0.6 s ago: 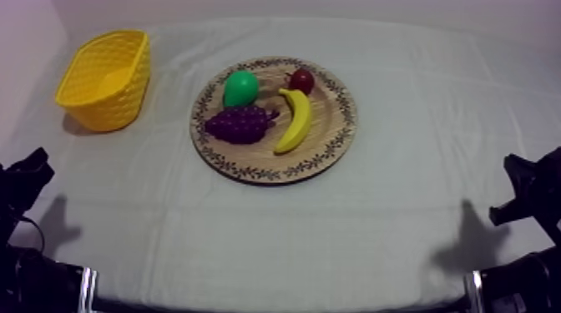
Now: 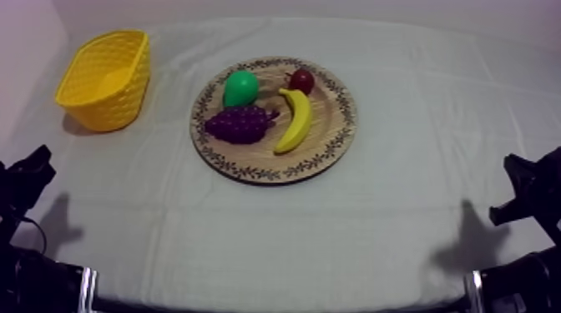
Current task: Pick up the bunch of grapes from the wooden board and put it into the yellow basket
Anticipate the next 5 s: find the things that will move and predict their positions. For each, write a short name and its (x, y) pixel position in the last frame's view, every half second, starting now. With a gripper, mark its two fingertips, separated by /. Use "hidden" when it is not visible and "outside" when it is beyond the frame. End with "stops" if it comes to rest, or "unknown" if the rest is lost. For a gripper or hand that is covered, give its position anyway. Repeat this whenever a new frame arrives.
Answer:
robot's left gripper: (46, 157)/(46, 157) (67, 153)/(67, 153) (72, 120)/(72, 120) (106, 77)/(106, 77) (182, 67)/(182, 67) (206, 73)/(213, 97) (210, 71)/(224, 113) (219, 86)/(236, 130) (224, 98)/(240, 138) (227, 103)/(243, 142) (229, 111)/(243, 142)

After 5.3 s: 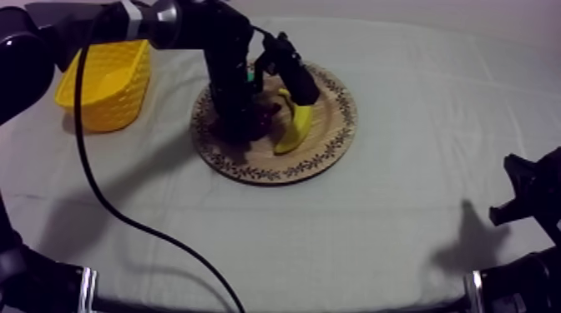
purple bunch of grapes: (243, 122) (239, 94) (210, 66) (164, 36) (124, 17) (109, 36) (94, 55) (112, 74) (121, 81) stops
robot's left gripper: (230, 114)/(243, 143) (219, 97)/(233, 128) (214, 55)/(232, 89) (174, 30)/(197, 55) (98, 20)/(127, 30) (60, 29)/(90, 30) (76, 60)/(106, 59) (85, 77)/(116, 74) (68, 69)/(111, 63) (54, 75)/(85, 72) (41, 118)/(59, 119)

